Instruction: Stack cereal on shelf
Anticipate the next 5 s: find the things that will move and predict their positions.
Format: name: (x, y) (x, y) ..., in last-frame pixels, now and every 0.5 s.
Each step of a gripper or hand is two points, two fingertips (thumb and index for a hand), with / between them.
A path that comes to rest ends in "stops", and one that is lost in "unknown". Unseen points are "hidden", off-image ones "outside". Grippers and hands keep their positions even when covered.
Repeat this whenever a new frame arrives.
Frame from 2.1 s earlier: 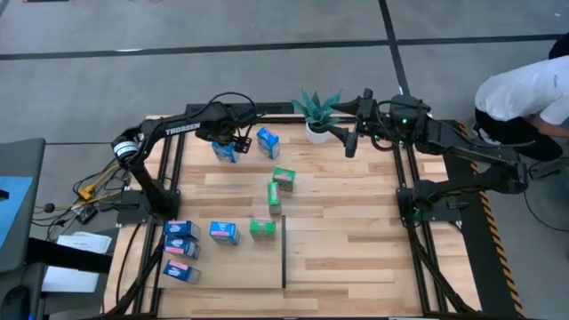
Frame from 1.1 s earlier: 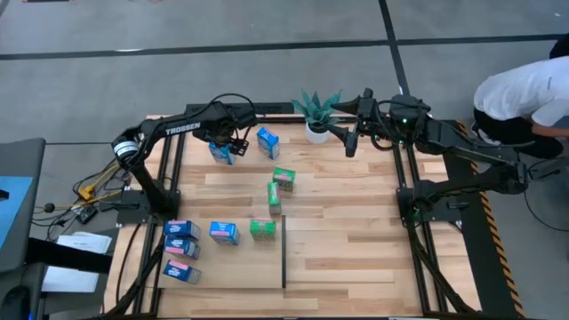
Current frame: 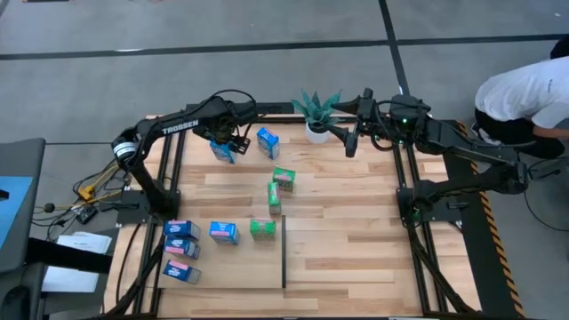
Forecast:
light blue cereal box: (223, 150) (230, 148) (250, 174) (239, 211) (229, 248) (216, 268) hidden hidden hidden hidden hidden
robot's left gripper: (215, 138)/(230, 146) (218, 135)/(234, 144) (234, 157)/(250, 166) (232, 197)/(248, 207) (207, 245)/(226, 252) (193, 256)/(214, 261) (195, 251)/(215, 255) (201, 244)/(221, 249) (200, 244)/(220, 249) (202, 248)/(221, 255) (201, 243)/(221, 249)

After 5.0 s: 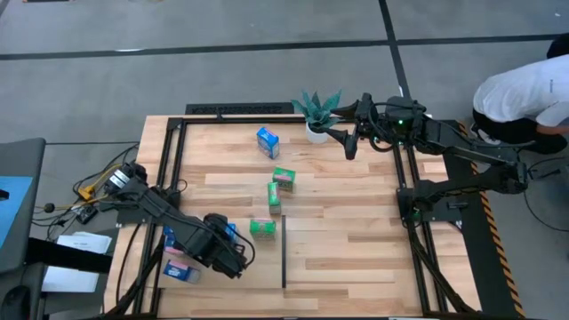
robot's left gripper: (201, 243)/(221, 249) (206, 240)/(224, 248) (203, 238)/(226, 248) (203, 240)/(226, 249) (208, 236)/(231, 245) (209, 241)/(233, 250) (187, 266)/(214, 273) (189, 265)/(207, 270) (196, 260)/(205, 263) (201, 260)/(201, 260) (197, 259)/(197, 259)

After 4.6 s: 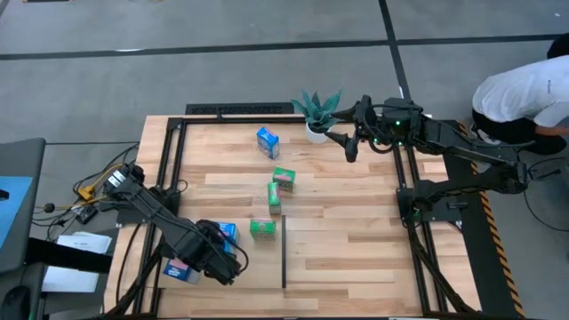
robot's left gripper: (201, 260)/(201, 260) (198, 258)/(198, 258) (202, 253)/(202, 253) (205, 250)/(205, 250) (214, 236)/(214, 236) (242, 160)/(253, 170) (251, 123)/(268, 138) (265, 124)/(266, 145) (271, 124)/(265, 144) stops
robot's right gripper: (325, 134)/(332, 116) (325, 134)/(332, 115) (325, 134)/(332, 115) (325, 134)/(332, 115) (325, 134)/(332, 115) (325, 135)/(332, 115) (326, 132)/(333, 113) (327, 128)/(335, 110) (328, 127)/(335, 109) (329, 124)/(337, 106) (329, 122)/(338, 105)

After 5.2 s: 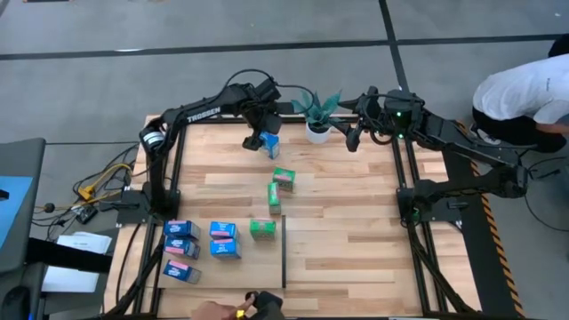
light blue cereal box: (268, 143) (268, 143) (268, 143) (269, 143) (267, 143) (266, 148) (265, 175) (249, 228) (226, 268) (214, 274) hidden
human hand: (236, 316)/(253, 296) (236, 315)/(252, 295) (236, 314)/(249, 296) (236, 315)/(247, 299) (232, 318)/(242, 308) outside outside outside outside outside outside
robot's left gripper: (274, 127)/(266, 144) (272, 129)/(265, 145) (269, 129)/(264, 140) (268, 130)/(264, 139) (265, 131)/(262, 139) (265, 129)/(264, 137) (260, 153)/(260, 163) (239, 214)/(239, 225) (215, 267)/(216, 278) stops

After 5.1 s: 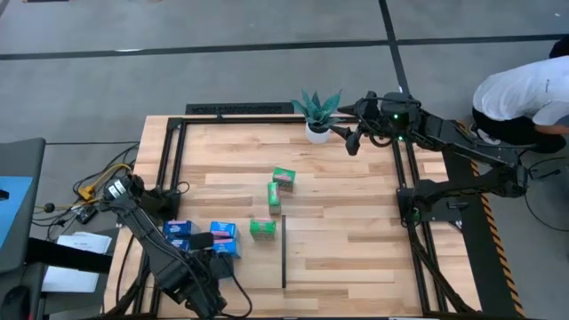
robot's left gripper: (216, 264)/(217, 275) (221, 266)/(221, 277) (218, 269)/(218, 279) (217, 267)/(217, 279) (216, 265)/(216, 285) (219, 257)/(220, 278) (250, 211)/(245, 230) (256, 165)/(256, 183) (254, 159)/(266, 170) (262, 173)/(276, 180) (273, 182)/(272, 198)

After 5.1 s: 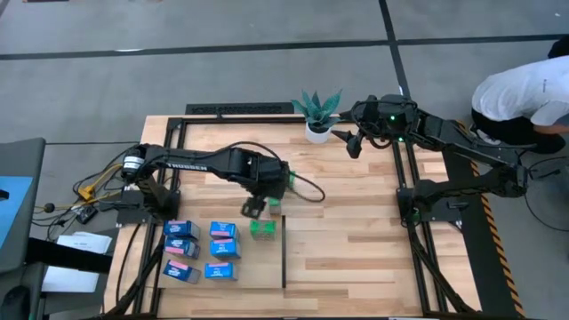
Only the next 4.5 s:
green cereal box: (274, 198) (274, 198) (274, 198) (274, 198) (274, 198) (273, 197) (272, 194) (269, 196) (262, 221) hidden
robot's left gripper: (272, 185)/(267, 201) (284, 186)/(271, 195) (282, 191)/(268, 197) (283, 192)/(268, 197) (283, 190)/(270, 196) (280, 190)/(272, 194) (274, 187)/(267, 194) (262, 180)/(258, 189) (259, 204)/(256, 216) (251, 235)/(250, 247)

